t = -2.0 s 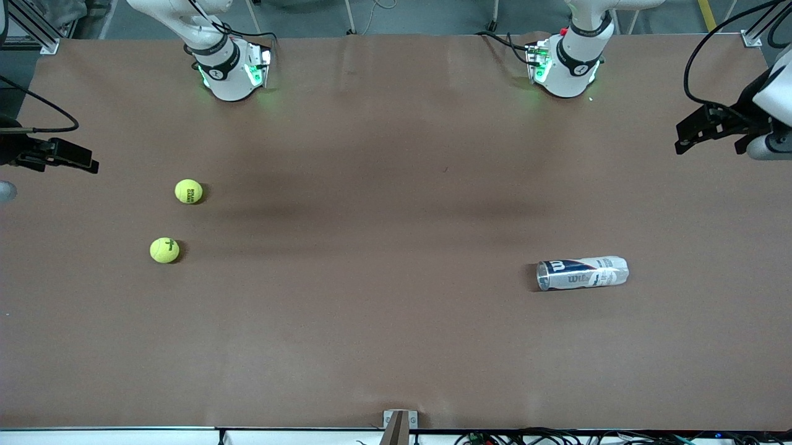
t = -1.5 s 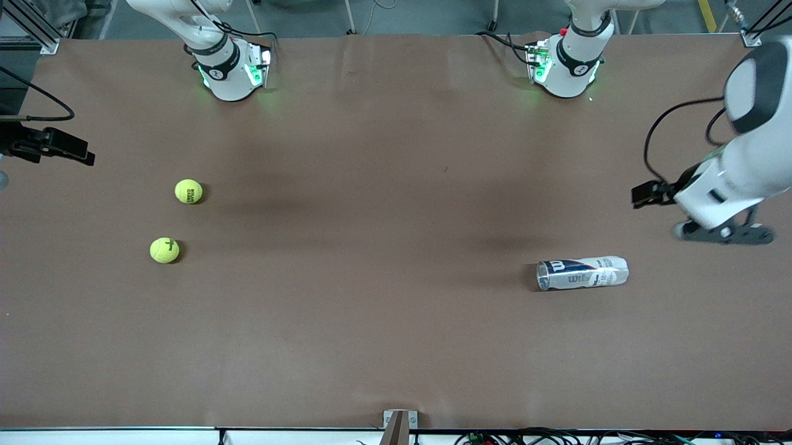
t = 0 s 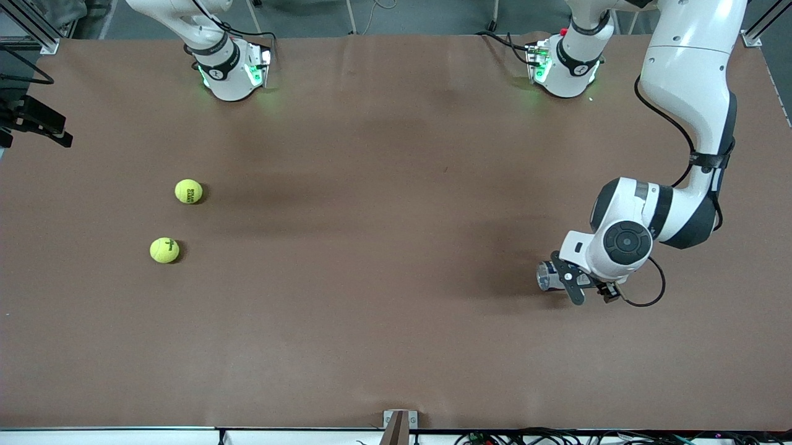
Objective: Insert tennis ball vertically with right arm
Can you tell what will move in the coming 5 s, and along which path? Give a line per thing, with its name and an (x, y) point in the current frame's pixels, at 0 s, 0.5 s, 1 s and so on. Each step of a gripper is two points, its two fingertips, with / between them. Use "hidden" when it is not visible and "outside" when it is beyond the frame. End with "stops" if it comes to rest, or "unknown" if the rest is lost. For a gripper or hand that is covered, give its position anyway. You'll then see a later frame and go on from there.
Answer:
clear tennis ball can: (583, 273) (583, 273) (583, 273) (583, 273) (583, 273) (583, 273) (583, 275) (572, 278) (532, 280) (471, 278) (397, 270)
robot's left gripper: (584, 258)/(601, 290) (592, 254)/(605, 287) (588, 254)/(599, 286) (586, 254)/(598, 286) (591, 257)/(603, 288) (589, 258)/(600, 288) (592, 261)/(601, 288) (583, 265)/(591, 289) (559, 274)/(566, 300) (481, 272)/(490, 298) (402, 266)/(410, 291)

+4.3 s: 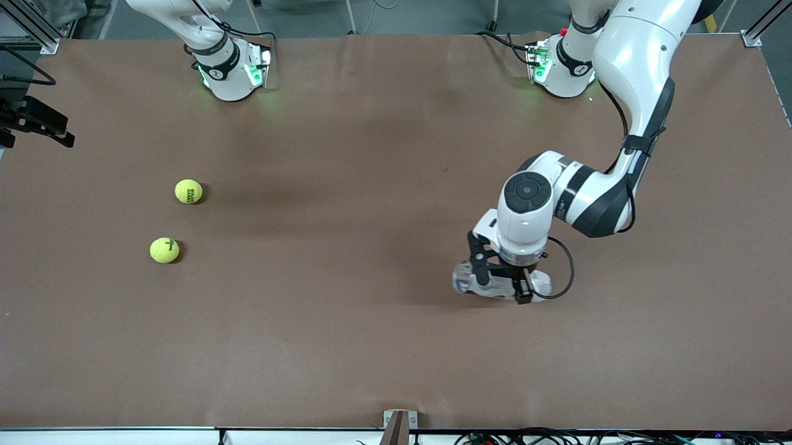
clear tennis ball can: (501, 281) (416, 273) (371, 264) (353, 251) stops
robot's left gripper: (510, 272)/(517, 298) (429, 269)/(438, 295) (373, 264)/(383, 287) (348, 251)/(362, 271) stops
robot's right gripper: (16, 143)/(71, 143) (15, 143)/(71, 143) (18, 182)/(69, 185) (63, 216)/(105, 219) (118, 208)/(152, 211) (151, 201)/(182, 204) (165, 199)/(194, 202) (170, 193)/(198, 196) (173, 191)/(200, 194) (180, 190)/(199, 192) (180, 192)/(201, 195)

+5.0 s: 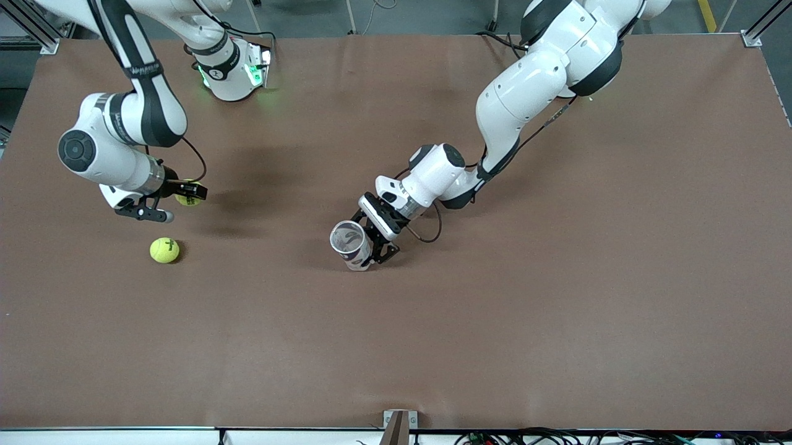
yellow tennis ball: (189, 193) (237, 184) (283, 202) (312, 227) (332, 231) (351, 234) (351, 234) (352, 237) (354, 246) stops
robot's right gripper: (181, 192)/(202, 195) (230, 182)/(253, 191) (277, 196)/(298, 211) (307, 222)/(324, 241) (329, 229)/(345, 249) (346, 226)/(362, 245) (348, 226)/(364, 245) (345, 225)/(363, 247) (340, 223)/(363, 251) (315, 235)/(341, 261) (240, 241)/(272, 261)

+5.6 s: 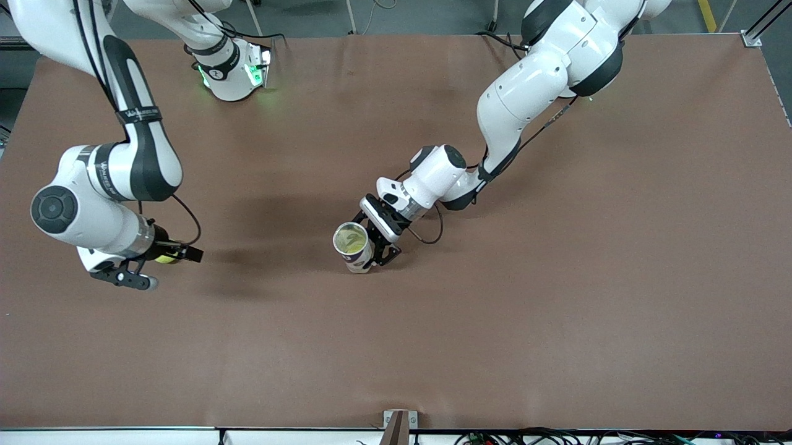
yellow tennis ball: (165, 250) (165, 250) (165, 250) (165, 250) (169, 247) (195, 234) (264, 209) (306, 214) (334, 226) (345, 234) (351, 236)
robot's right gripper: (163, 250)/(197, 258) (137, 246)/(169, 249) (141, 249)/(173, 251) (151, 248)/(181, 250) (157, 246)/(179, 248) (185, 230)/(207, 236) (256, 201)/(277, 215) (310, 200)/(327, 219) (333, 217)/(348, 238) (341, 222)/(356, 244) (347, 224)/(361, 245)

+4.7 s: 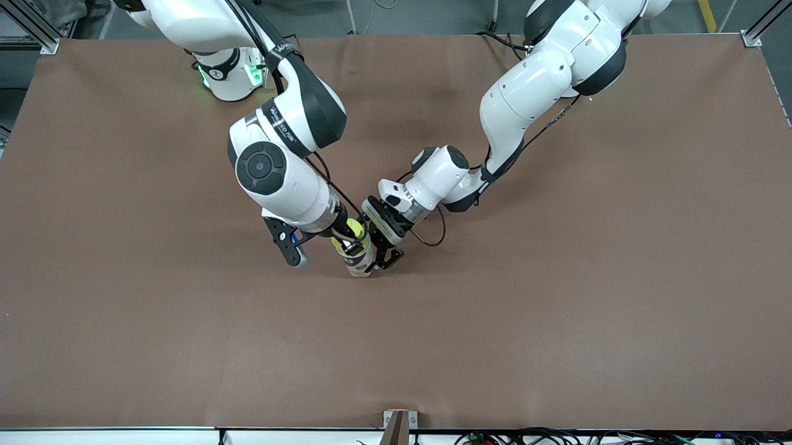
robot's left gripper: (347, 250)/(365, 272) (347, 249)/(365, 272) (348, 249)/(366, 271) (348, 249)/(366, 271) (348, 249)/(366, 272) (347, 246)/(368, 272) (353, 238)/(373, 264) (376, 234)/(397, 260) (417, 234)/(440, 262) (472, 237)/(500, 264) (516, 237)/(552, 259)
robot's right gripper: (344, 224)/(359, 245) (348, 225)/(362, 246) (348, 226)/(362, 247) (352, 221)/(373, 251) (347, 225)/(368, 255) (267, 234)/(300, 254) (170, 234)/(212, 241) (90, 217)/(137, 218) (45, 198)/(95, 199) (29, 198)/(80, 198) (33, 193)/(84, 193)

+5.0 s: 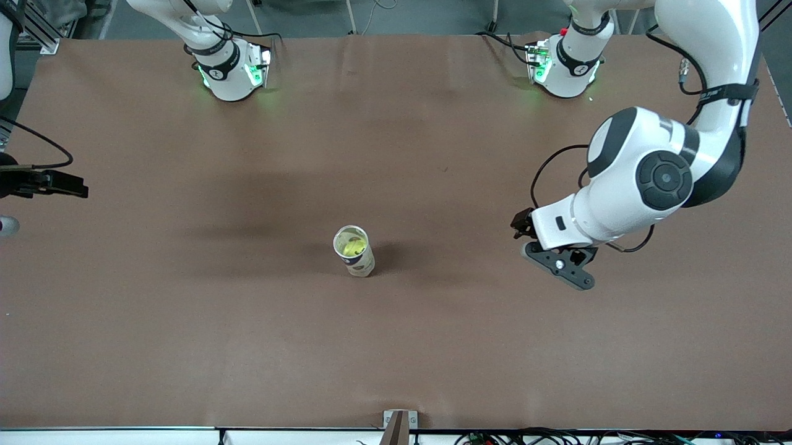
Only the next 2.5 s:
robot's left gripper: (517, 236)/(554, 258) (564, 221)/(610, 235) (621, 179)/(676, 189) (679, 146)/(739, 148) (680, 122)/(738, 125) (663, 109)/(719, 114)
robot's right gripper: (34, 192)/(85, 192) (33, 168)/(85, 167) (27, 148)/(80, 151) (22, 132)/(74, 134) stops

